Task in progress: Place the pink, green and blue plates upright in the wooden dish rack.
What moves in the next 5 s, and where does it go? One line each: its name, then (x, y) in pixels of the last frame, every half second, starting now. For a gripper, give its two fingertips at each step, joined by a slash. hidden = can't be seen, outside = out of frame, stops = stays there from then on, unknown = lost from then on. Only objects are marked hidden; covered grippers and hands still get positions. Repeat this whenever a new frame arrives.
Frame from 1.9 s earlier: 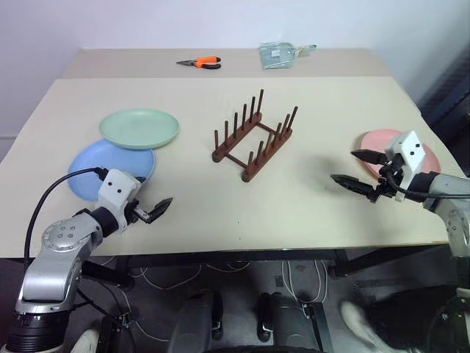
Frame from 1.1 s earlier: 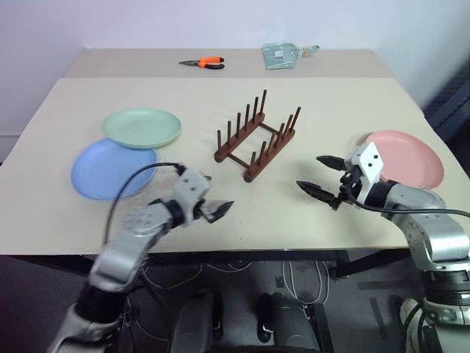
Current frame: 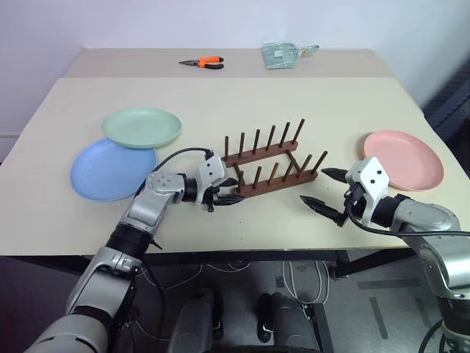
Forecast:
wooden dish rack: (270, 163) (267, 161) (266, 148) (263, 143) (263, 141) (268, 142) stops
pink plate: (402, 159) (398, 158) (398, 158) (395, 157) (399, 155) (358, 59) (321, 71) (313, 104) (313, 115) stops
green plate: (140, 128) (140, 128) (140, 130) (137, 131) (137, 131) (144, 129) (144, 128) (143, 128) (144, 127) (144, 126) (183, 85)
left gripper: (239, 182)/(245, 198) (220, 204)/(223, 214) (239, 179)/(243, 184) (239, 175)/(246, 183) (243, 174)/(251, 185) (225, 172)/(233, 182) (222, 171)/(231, 180) (217, 164)/(235, 180) (184, 140)/(206, 154) (144, 132)/(151, 140) (155, 92)/(158, 98)
right gripper: (321, 170)/(300, 196) (314, 199)/(311, 202) (301, 170)/(298, 174) (354, 163)/(340, 175) (375, 159)/(367, 168) (358, 42)/(360, 43) (325, 53)/(329, 51) (320, 67)/(328, 66) (321, 71)/(333, 81) (282, 102)/(266, 137) (256, 116)/(239, 158)

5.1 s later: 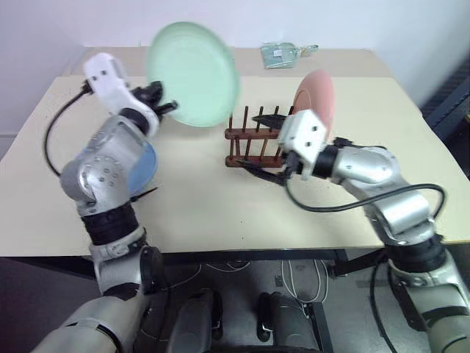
wooden dish rack: (269, 142) (269, 142) (264, 142) (260, 141) (260, 140) (262, 141) (265, 141) (267, 141) (259, 141) (262, 141) (265, 142)
pink plate: (313, 115) (313, 115) (308, 115) (302, 113) (303, 113) (306, 113) (310, 115) (313, 115) (302, 113) (306, 114) (309, 115)
green plate: (193, 74) (231, 85) (247, 50) (270, 63) (271, 99) (271, 113) (275, 113) (278, 114) (268, 113) (272, 113) (275, 114)
blue plate: (115, 167) (115, 167) (110, 169) (103, 172) (103, 171) (106, 170) (113, 162) (126, 129) (202, 67) (216, 55) (231, 17)
left gripper: (159, 82)/(162, 88) (193, 91)/(198, 96) (91, 74)/(120, 65) (149, 132)/(177, 137) (173, 150)/(199, 161) (135, 155)/(157, 169) (70, 157)/(77, 174) (83, 135)/(88, 142) (147, 62)/(154, 64) (125, 71)/(146, 58) (97, 137)/(122, 131)
right gripper: (251, 118)/(236, 160) (228, 121)/(231, 127) (252, 85)/(242, 90) (267, 67)/(269, 67) (263, 81)/(269, 79) (258, 75)/(265, 90) (257, 57)/(232, 110) (239, 93)/(223, 140) (207, 105)/(201, 142) (203, 100)/(202, 106) (215, 11)/(210, 14)

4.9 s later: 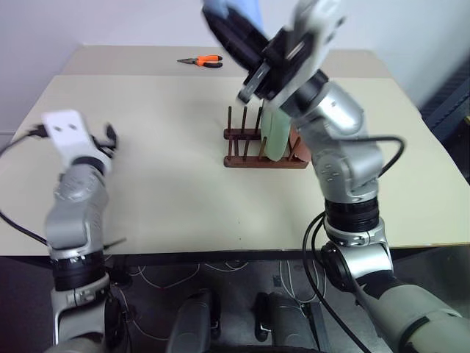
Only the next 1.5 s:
pink plate: (311, 115) (300, 113) (300, 113) (306, 114)
green plate: (277, 114) (267, 113) (267, 113) (272, 113)
blue plate: (231, 4) (234, 68) (232, 107) (236, 113)
left gripper: (86, 131)/(109, 124) (142, 160)/(173, 163) (157, 160)/(184, 170) (159, 163)/(186, 174)
right gripper: (211, 6)/(203, 10) (230, 34)/(234, 33) (225, 66)/(231, 64) (278, 48)/(250, 83)

